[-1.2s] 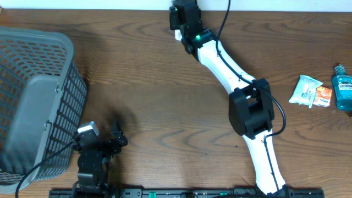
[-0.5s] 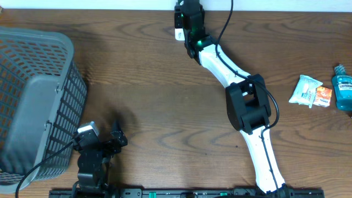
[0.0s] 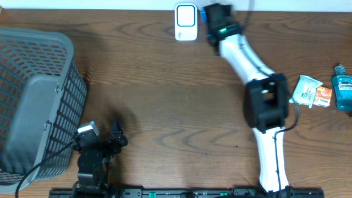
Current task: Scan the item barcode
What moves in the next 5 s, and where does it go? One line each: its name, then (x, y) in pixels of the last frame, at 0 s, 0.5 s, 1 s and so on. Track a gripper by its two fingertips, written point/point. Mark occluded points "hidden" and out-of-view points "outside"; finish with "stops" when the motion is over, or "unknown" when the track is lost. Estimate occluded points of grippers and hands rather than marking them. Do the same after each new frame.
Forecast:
robot's right gripper: (229, 31)/(241, 31) (302, 60)/(316, 66) (321, 33)/(345, 51) outside outside outside (313, 107)/(343, 115) (279, 102)/(304, 106) (264, 108)/(287, 115) stops

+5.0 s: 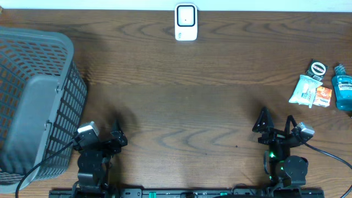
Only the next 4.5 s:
robot's left gripper: (90, 130)/(115, 121) (88, 117)/(112, 109) (86, 118)/(111, 109) (86, 118)/(111, 109) (85, 117)/(111, 109) (89, 115)/(118, 112) stops

